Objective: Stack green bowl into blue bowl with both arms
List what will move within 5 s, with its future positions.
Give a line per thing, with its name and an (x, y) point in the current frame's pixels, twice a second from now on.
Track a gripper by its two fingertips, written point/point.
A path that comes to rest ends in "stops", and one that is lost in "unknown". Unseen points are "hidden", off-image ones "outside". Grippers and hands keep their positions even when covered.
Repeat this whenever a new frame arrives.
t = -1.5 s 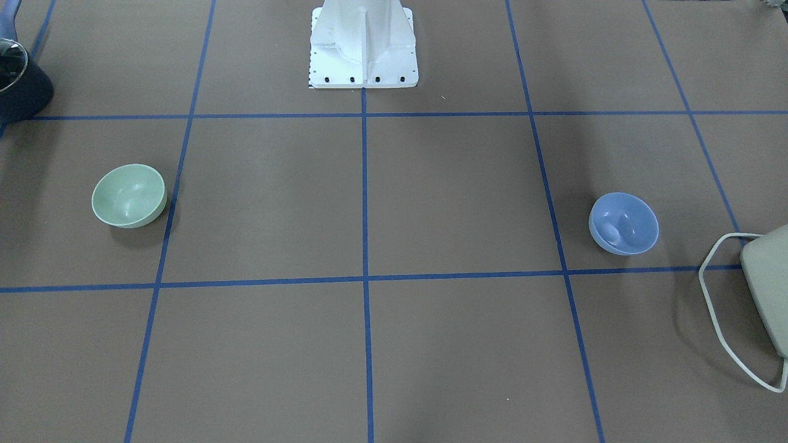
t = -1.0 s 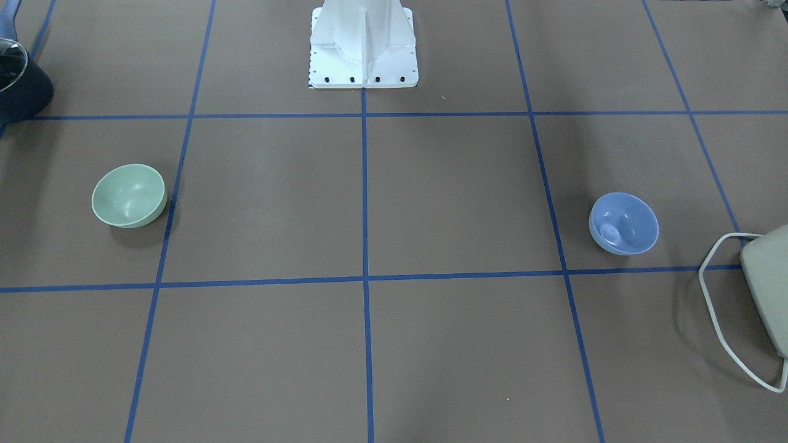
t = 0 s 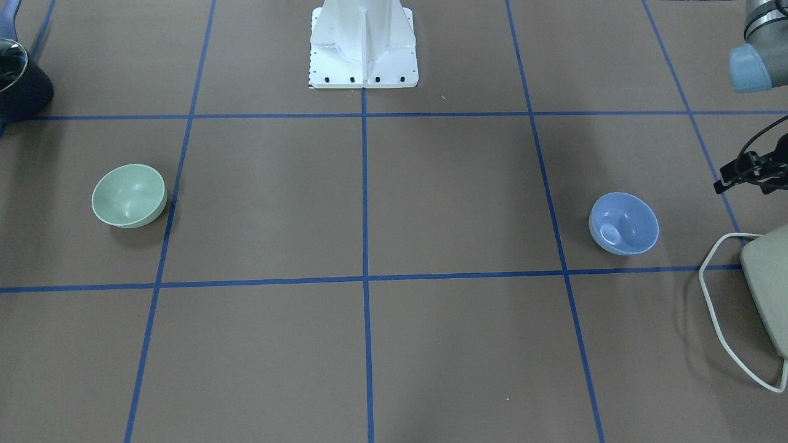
blue bowl: (624, 224) (624, 224) (624, 224) (624, 224) (624, 224) (624, 224) (622, 224) (616, 222) (603, 220) (571, 220) (530, 216)
robot's left gripper: (762, 190)/(718, 189) (715, 211)/(673, 208) (701, 224)/(660, 221) (679, 229)/(641, 226) (670, 230)/(643, 228) (660, 230)/(645, 229) (655, 228)/(641, 227) (645, 227)/(643, 227) (629, 222)/(627, 221) (604, 221)/(603, 221) (549, 212)/(547, 213)
robot's right gripper: outside outside (1, 188)/outside (39, 193)/outside (58, 196)/(11, 216) (62, 197)/(17, 216) (64, 197)/(19, 217) (69, 197)/(24, 217) (73, 200)/(33, 218) (85, 204)/(48, 221) (100, 205)/(65, 221)

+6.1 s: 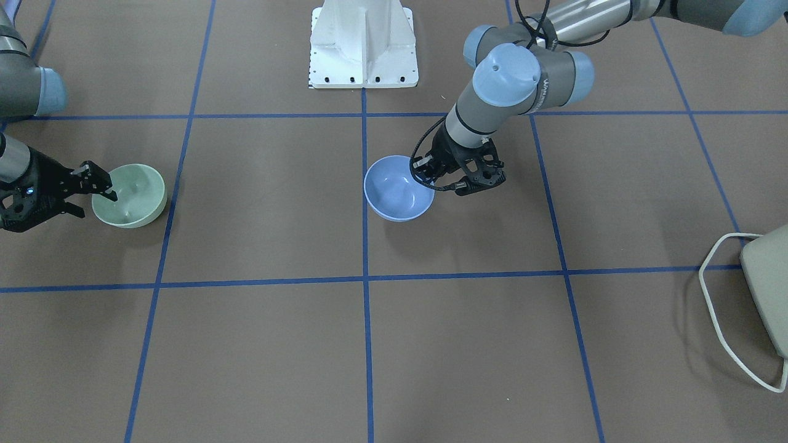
blue bowl: (399, 188) (387, 192) (375, 196) (369, 199) stops
robot's left gripper: (427, 182)/(426, 182) (409, 185)/(408, 185) (399, 189)/(398, 190) (398, 189)/(397, 189) (397, 191)/(396, 192) (402, 186)/(385, 191) (415, 182)/(390, 188) (429, 185)/(405, 192) (436, 187)/(412, 194) (441, 185)/(418, 191) (443, 185)/(419, 191)
robot's right gripper: (115, 199)/(85, 214) (118, 198)/(88, 213) (119, 198)/(88, 213) (119, 198)/(89, 213) (120, 198)/(90, 213) (119, 199)/(92, 212) (114, 203)/(102, 209) (110, 206)/(105, 208) (108, 209)/(103, 212) stops

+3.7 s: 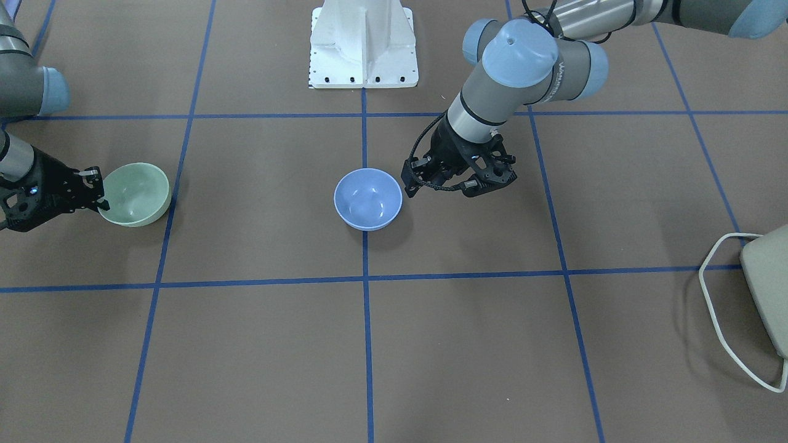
green bowl: (134, 194) (133, 195) (131, 195) (129, 196) (156, 200) (183, 205) (234, 202) (310, 190) (358, 184) (370, 185) (369, 189)
robot's left gripper: (433, 187)/(409, 193) (440, 186)/(416, 192) (442, 184)/(418, 190) (445, 186)/(421, 192) (467, 190)/(444, 195) (544, 199)/(520, 201) (604, 210)/(578, 209) (658, 220)/(629, 216) (676, 222)/(647, 217) stops
robot's right gripper: (108, 208)/(104, 210) (106, 210)/(103, 212) (104, 211)/(103, 212) (103, 213)/(101, 214) (99, 215)/(97, 216) (127, 225)/(125, 226) (205, 221)/(202, 222) (288, 207)/(286, 207) (336, 195)/(334, 196) (340, 198)/(338, 198) (338, 201)/(336, 202)

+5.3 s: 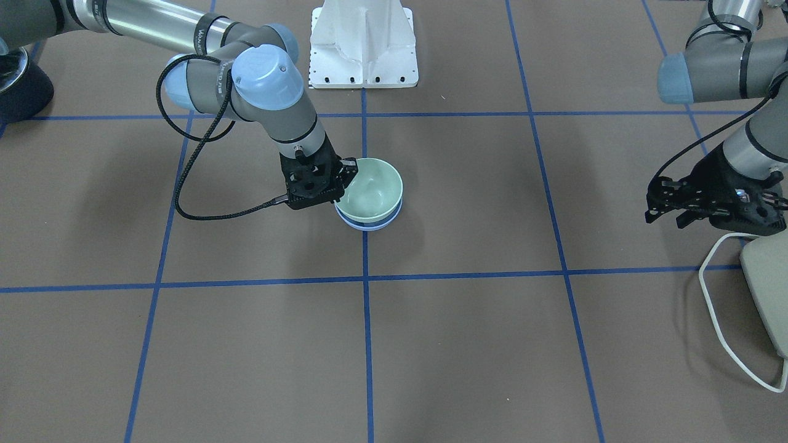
robot's left gripper: (677, 223)/(647, 219) (677, 224)/(647, 219) (676, 224)/(646, 219) (677, 224)/(646, 219) (678, 225)/(646, 219) (678, 225)/(647, 219) (678, 226)/(647, 220) (678, 226)/(647, 221) (681, 227)/(646, 221) (700, 228)/(654, 221) (748, 228)/(697, 221)
robot's right gripper: (338, 202)/(336, 203) (339, 203)/(337, 204) (341, 205)/(338, 205) (341, 204)/(338, 205) (340, 204)/(337, 205) (349, 200)/(323, 209) (355, 195)/(313, 210) (356, 193)/(313, 209) (347, 191)/(306, 213) (265, 215)/(218, 232) (132, 206)/(72, 216)

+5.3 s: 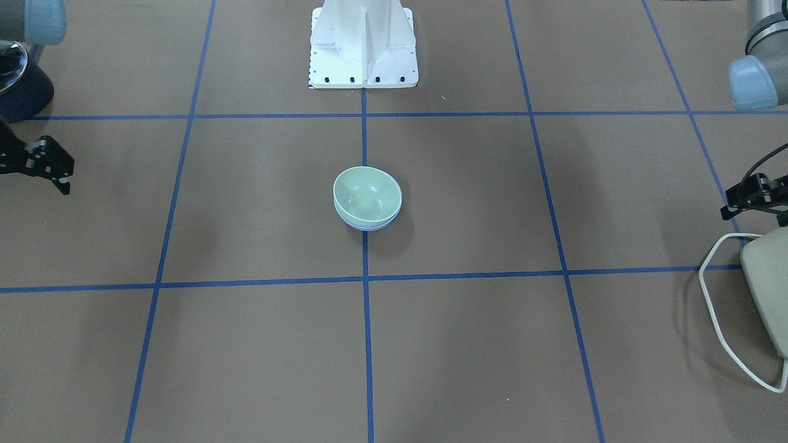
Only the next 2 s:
robot's left gripper: (776, 222)/(724, 215) outside outside stops
robot's right gripper: (68, 192)/(3, 201) (10, 184)/outside outside outside outside

